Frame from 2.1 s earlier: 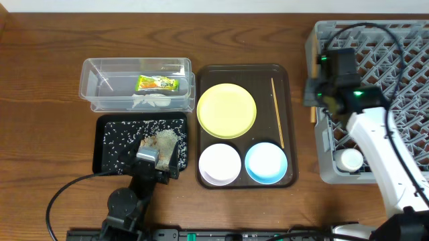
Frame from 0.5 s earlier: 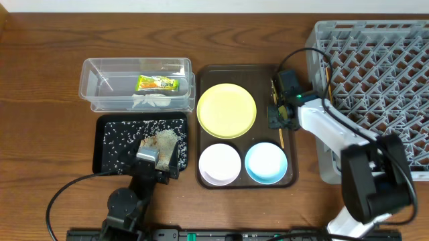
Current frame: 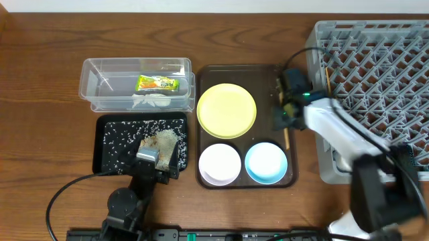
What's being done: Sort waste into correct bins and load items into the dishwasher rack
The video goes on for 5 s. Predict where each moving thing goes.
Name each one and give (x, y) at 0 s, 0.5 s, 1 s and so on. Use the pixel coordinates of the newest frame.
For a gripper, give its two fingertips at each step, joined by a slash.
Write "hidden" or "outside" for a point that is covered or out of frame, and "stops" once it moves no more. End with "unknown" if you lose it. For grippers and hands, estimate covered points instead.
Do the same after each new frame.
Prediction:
wooden chopstick: (283, 112) (347, 72) (334, 96) (331, 100) (331, 100) (331, 100) (331, 100) (331, 100) (331, 100) (331, 100) hidden
light blue bowl: (266, 163) (266, 163) (266, 163) (266, 163) (269, 163) (281, 132) hidden (414, 110) (407, 108) (389, 105) (375, 103)
right gripper: (282, 119)/(286, 118) (340, 90)/(345, 90) (329, 96)/(338, 97) (287, 134)/(299, 133) (281, 158)/(291, 157) (293, 136)/(302, 136) (367, 112)/(374, 115) (407, 111)/(414, 115) (409, 110)/(416, 114) (394, 106)/(401, 110) (382, 102)/(389, 106)

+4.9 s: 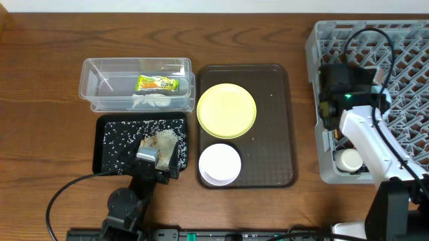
light blue bowl: (375, 103) (375, 101) (379, 102) (384, 104) (377, 103) (369, 99) (372, 95) (368, 99) (348, 104) (342, 105) (342, 105)
right gripper: (382, 102)/(389, 106) (384, 100)/(390, 104) (388, 101)/(394, 105) (391, 104)/(398, 108) (384, 103)/(391, 107) (378, 97)/(385, 101) (381, 94)/(387, 98) (377, 99)/(384, 103) (332, 108)/(343, 103) (280, 133)/(294, 128) (250, 149)/(264, 144)

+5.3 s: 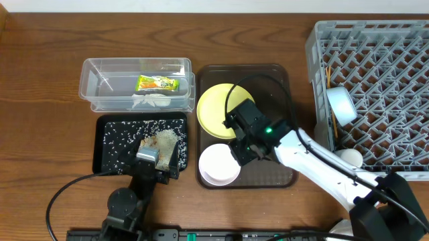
pale pink bowl: (220, 164) (228, 165) (271, 100) (352, 62) (364, 62) (349, 67) (340, 70) stops
yellow plate: (227, 110) (227, 110) (227, 110) (227, 110) (227, 110) (227, 110) (227, 110) (227, 110) (258, 97) (312, 76) (365, 54)
right gripper: (235, 156)/(249, 151) (240, 161)/(248, 157) (276, 104)/(284, 102) (359, 67)/(366, 69) (370, 67)/(377, 67) (351, 72)/(359, 66) (320, 85)/(328, 77) (269, 111)/(277, 107) (278, 110)/(286, 109) (328, 92)/(335, 92) (377, 73)/(384, 76)

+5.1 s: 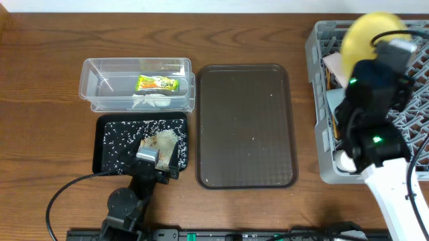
yellow plate: (375, 50) (378, 71) (380, 91) (381, 96) stops
right gripper: (387, 70)/(394, 72) (391, 72)/(398, 71) (393, 76)/(399, 69) (365, 88)/(379, 69) (308, 116)/(344, 95) (294, 151)/(334, 129) (292, 150)/(331, 131) (289, 149)/(327, 132) stops

